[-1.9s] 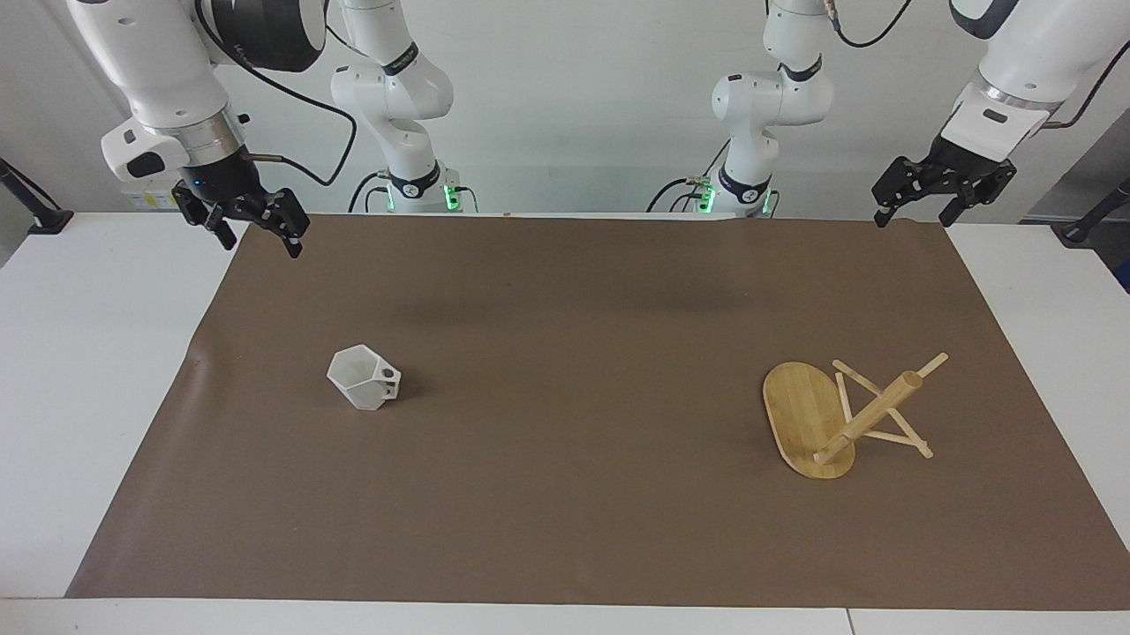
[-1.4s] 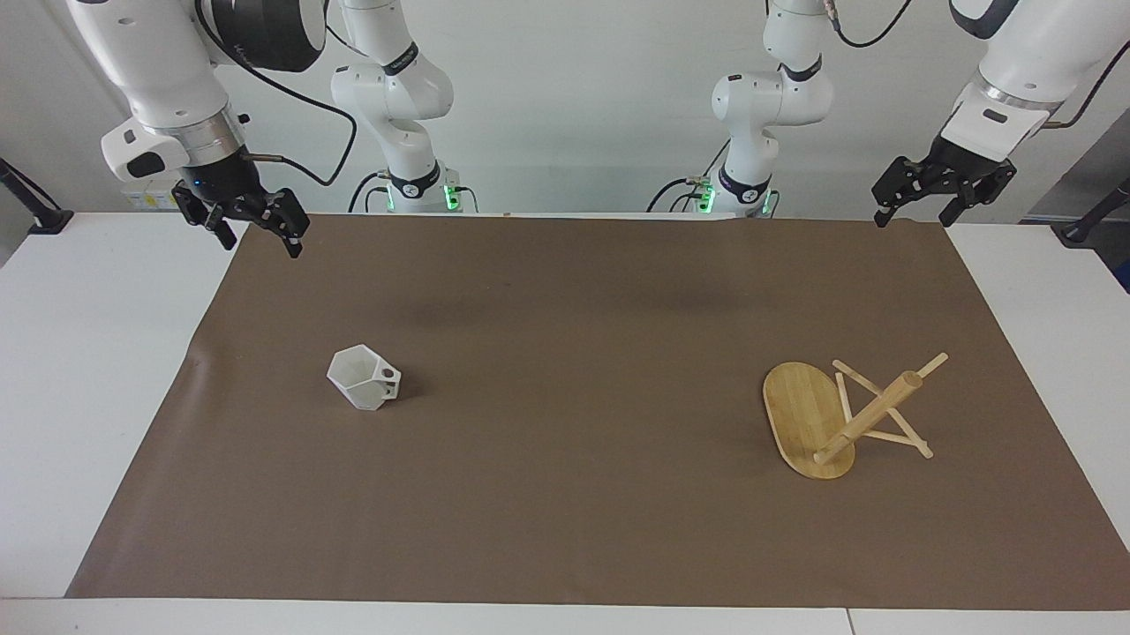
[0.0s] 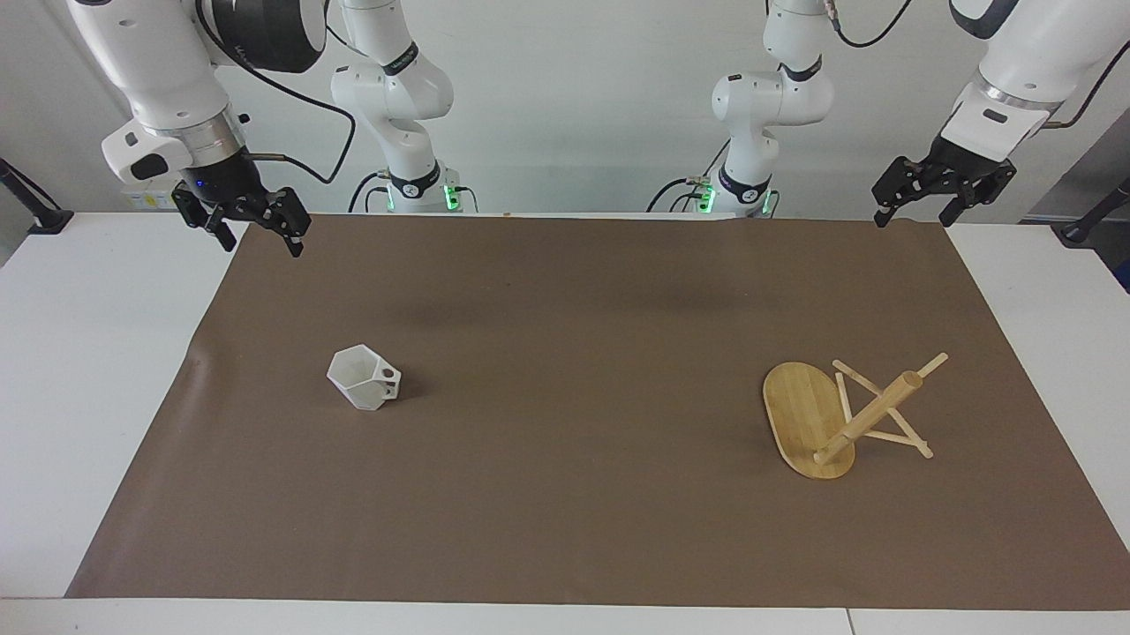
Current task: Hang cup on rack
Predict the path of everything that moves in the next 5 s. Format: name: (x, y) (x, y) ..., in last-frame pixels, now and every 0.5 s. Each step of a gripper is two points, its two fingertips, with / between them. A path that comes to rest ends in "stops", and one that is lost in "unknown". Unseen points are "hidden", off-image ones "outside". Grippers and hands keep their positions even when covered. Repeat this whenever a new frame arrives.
robot's right gripper: (233, 247)/(295, 252) (231, 248)/(294, 253) (232, 248)/(294, 253) (232, 248)/(294, 253) (231, 250)/(294, 255) (241, 286)/(302, 291) (263, 338)/(321, 342) (285, 357)/(340, 359) (300, 364)/(352, 366) (304, 366)/(355, 367) (308, 369)/(354, 371)

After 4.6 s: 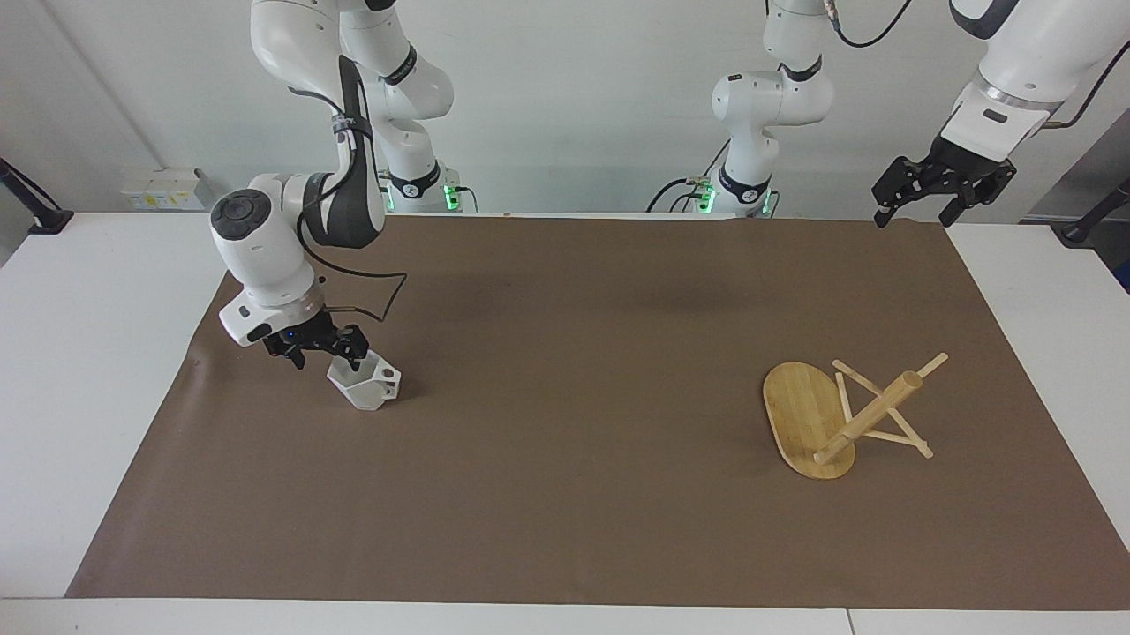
white hexagonal cup: (364, 377) (364, 377) (361, 376) (360, 376) (361, 376) (358, 362) (366, 339) (402, 318) (467, 301) (537, 280) (609, 259)
robot's left gripper: (884, 221)/(944, 219) (884, 221)/(944, 219) (884, 221)/(944, 219) (884, 221)/(944, 219) (884, 221)/(944, 219) (884, 221)/(944, 219) (878, 221)/(940, 220) (872, 221)/(932, 220) (859, 222)/(913, 220) (838, 227)/(879, 222) (799, 240)/(818, 224)
robot's right gripper: (304, 366)/(355, 368) (310, 370)/(352, 372) (325, 373)/(340, 374) (332, 374)/(334, 374) (331, 372)/(333, 372) (329, 359)/(331, 359) (331, 336)/(333, 336) (371, 315)/(373, 315) (434, 301)/(436, 300) (503, 285)/(505, 284) (569, 268)/(571, 267)

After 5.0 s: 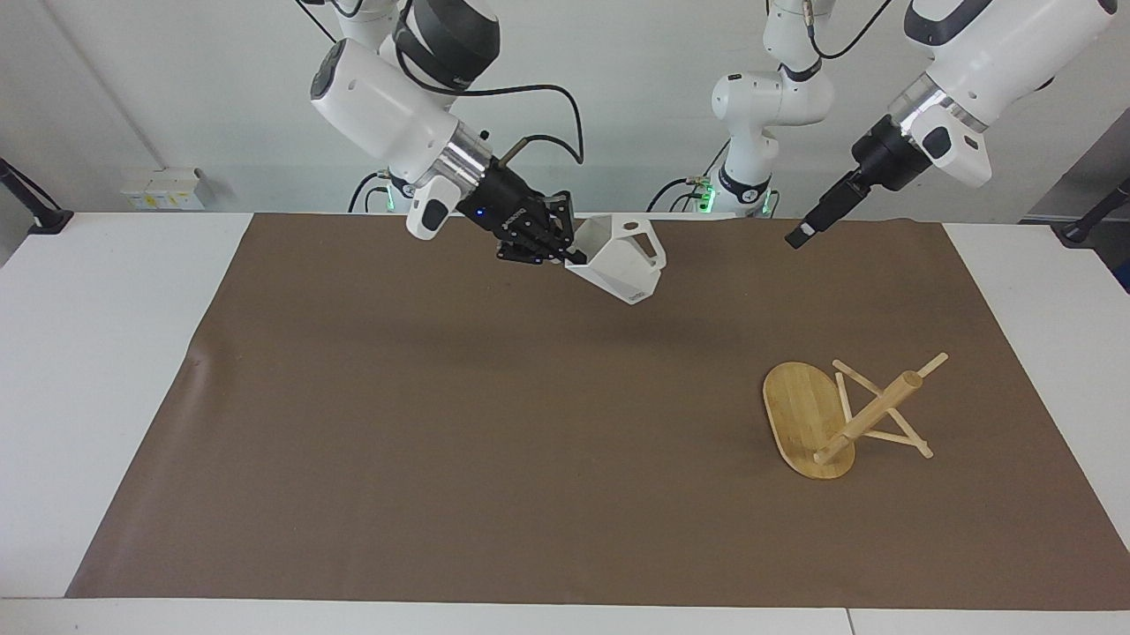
white hexagonal cup: (616, 258) (682, 244) (709, 228) (712, 224) (712, 224) (712, 224) (712, 224) (711, 223) (710, 222) (713, 225) (724, 251)
robot's left gripper: (795, 241)/(813, 223) (776, 269)/(767, 232) (762, 284)/(746, 237) (757, 282)/(740, 233) (749, 277)/(734, 227) (739, 273)/(726, 223) (733, 269)/(722, 227) (731, 266)/(723, 230) (732, 263)/(723, 228) (736, 264)/(726, 229) (751, 289)/(733, 253)
robot's right gripper: (578, 267)/(580, 265) (648, 250)/(649, 249) (673, 234)/(675, 233) (675, 232)/(677, 231) (675, 232)/(677, 231) (675, 232)/(677, 231) (675, 232)/(677, 231) (675, 232)/(677, 231) (660, 239)/(690, 219) (646, 241)/(695, 208) (603, 268)/(652, 240)

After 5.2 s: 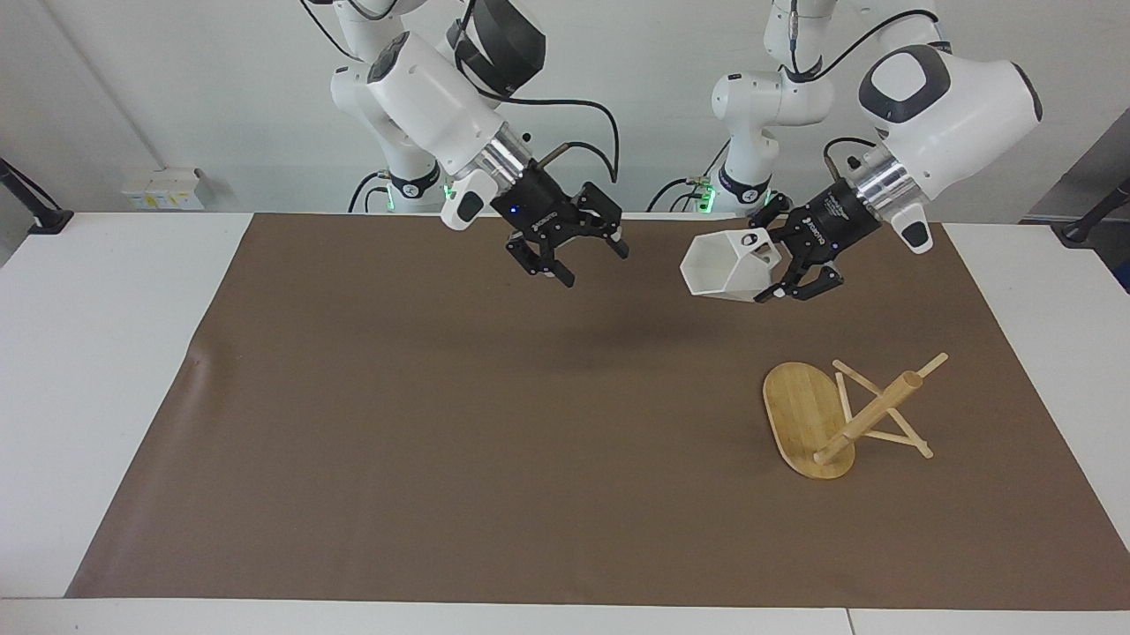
white hexagonal cup: (729, 265) (753, 312) (771, 349) (781, 363) (798, 369) (818, 382) (831, 387) (840, 390) stops
robot's left gripper: (761, 300)/(739, 265) (788, 328)/(757, 297) (796, 350)/(762, 324) (802, 361)/(767, 338) (815, 364)/(780, 343) (828, 374)/(793, 356) (838, 377)/(803, 361) (844, 379)/(809, 365) stops
robot's right gripper: (570, 284)/(621, 257) (479, 314)/(536, 294) (368, 324)/(429, 315) (309, 306)/(369, 304) (286, 272)/(344, 274) (276, 252)/(335, 255) (246, 236)/(307, 241) (232, 245)/(292, 251) (232, 246)/(292, 253) (227, 247)/(287, 254) (224, 251)/(285, 255)

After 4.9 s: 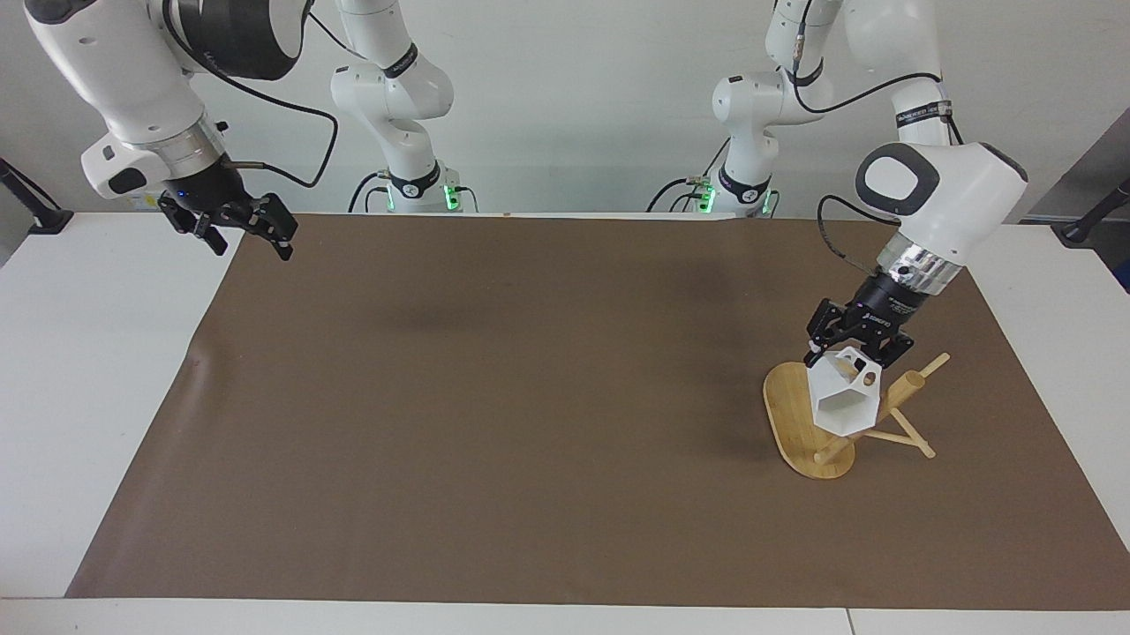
robot's left gripper: (847, 379)/(812, 365) (851, 379)/(810, 363) (853, 370)/(803, 344) (865, 343)/(818, 304) (847, 326)/(823, 285) (849, 310)/(851, 276) (840, 302)/(870, 281) (845, 283)/(899, 275) (868, 237)/(931, 238) (880, 224)/(944, 226) (881, 221)/(945, 223)

